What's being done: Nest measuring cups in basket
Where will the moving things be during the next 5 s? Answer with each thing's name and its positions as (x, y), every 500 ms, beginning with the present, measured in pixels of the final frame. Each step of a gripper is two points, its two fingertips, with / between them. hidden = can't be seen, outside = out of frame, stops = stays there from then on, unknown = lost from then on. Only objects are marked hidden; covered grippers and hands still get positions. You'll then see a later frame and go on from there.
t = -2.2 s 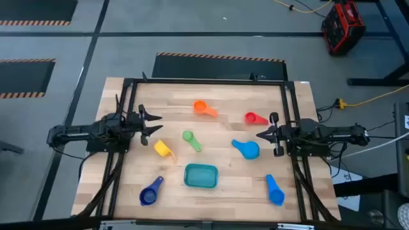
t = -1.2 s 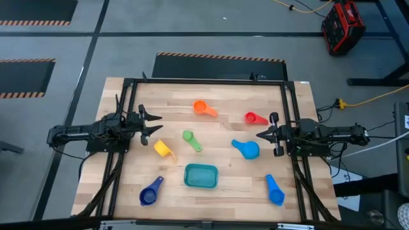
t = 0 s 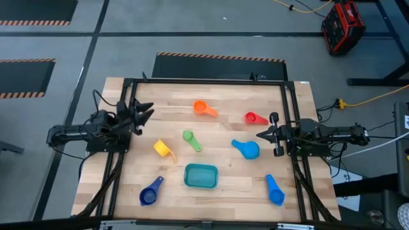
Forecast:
yellow measuring cup: (164, 150) (164, 150) (164, 150) (164, 150) (164, 150) (164, 150) (165, 149) (167, 148) (173, 143) (179, 132) (177, 127)
robot's left gripper: (154, 104)/(155, 110) (169, 113)/(170, 116) (174, 147)/(178, 146) (172, 166)/(178, 163) (174, 163)/(180, 160) (171, 160)/(177, 157) (166, 156)/(171, 154) (169, 153)/(169, 153) (176, 151)/(176, 151) (180, 140)/(180, 140) (173, 131)/(173, 131)

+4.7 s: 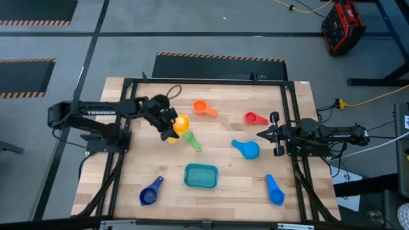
yellow measuring cup: (180, 128) (175, 127) (171, 126) (169, 127) (170, 131) (171, 134) (171, 136) (172, 134) (171, 131) (170, 129) (168, 127)
robot's left gripper: (178, 136)/(178, 136) (169, 133)/(169, 133) (170, 134)/(170, 134) (169, 134)/(170, 134) (169, 143)/(169, 143) (170, 146)/(171, 146) (170, 145)/(172, 146) (170, 142)/(172, 143) (168, 141)/(171, 141) (169, 138)/(171, 138) (163, 137)/(166, 137)

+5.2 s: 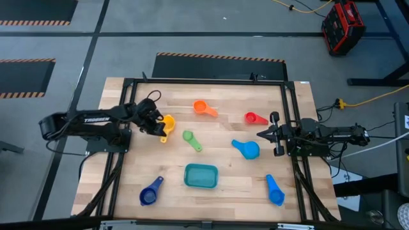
robot's left gripper: (163, 136)/(166, 136) (158, 139)/(162, 139) (161, 138)/(163, 139) (167, 129)/(168, 131) stops
robot's right gripper: (257, 135)/(257, 134) (257, 135)/(257, 134) (260, 132)/(260, 131) (265, 125)/(263, 118) (270, 123)/(266, 113) (248, 127)/(248, 117) (236, 133)/(238, 123) (231, 138)/(233, 128) (230, 142)/(233, 133) (231, 147)/(233, 137) (232, 148)/(234, 139)

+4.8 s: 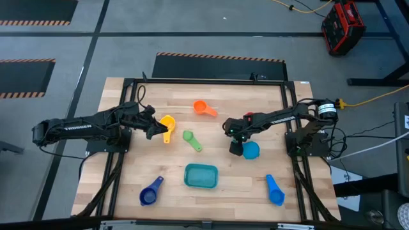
light blue measuring cup: (247, 149) (247, 149) (247, 149) (245, 149) (241, 147) (232, 141) (212, 129) (194, 118) (191, 115) stops
robot's right gripper: (232, 148)/(234, 139) (232, 146)/(234, 140) (233, 145)/(234, 140) (232, 146)/(234, 141) (225, 143)/(227, 138) (218, 136)/(219, 130) (210, 126)/(211, 120) (211, 126)/(212, 121) (210, 129)/(211, 123) (203, 121)/(204, 113) (196, 114)/(196, 107)

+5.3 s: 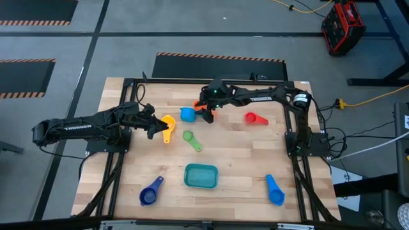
light blue measuring cup: (191, 114) (191, 114) (191, 116) (191, 117) (192, 118) (193, 116) (204, 112) (218, 113) (225, 123) (225, 130) (226, 131)
robot's right gripper: (194, 113)/(195, 106) (193, 112)/(195, 105) (192, 118)/(192, 111) (191, 121)/(192, 116) (192, 119)/(192, 117) (192, 120)/(192, 119) (200, 116)/(200, 116) (220, 117)/(220, 116) (221, 128)/(221, 127) (222, 133)/(222, 133) (223, 136)/(223, 135)

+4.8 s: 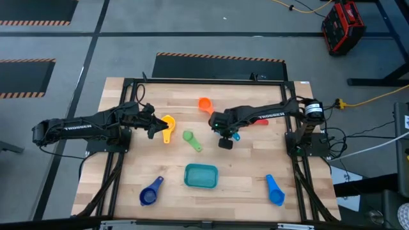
robot's left gripper: (167, 124)/(168, 127) (167, 125)/(168, 127) (167, 125)/(168, 127) (167, 125)/(168, 127) (167, 127)/(168, 130) (158, 134)/(160, 135) (156, 132)/(159, 133) (158, 133)/(161, 134) (162, 137)/(165, 138) (165, 138)/(169, 139) (165, 138)/(169, 139)
robot's right gripper: (223, 134)/(223, 134) (223, 136)/(223, 135) (223, 139)/(223, 136) (222, 141)/(224, 134) (222, 135)/(223, 127) (229, 133)/(229, 125) (225, 135)/(225, 127) stops

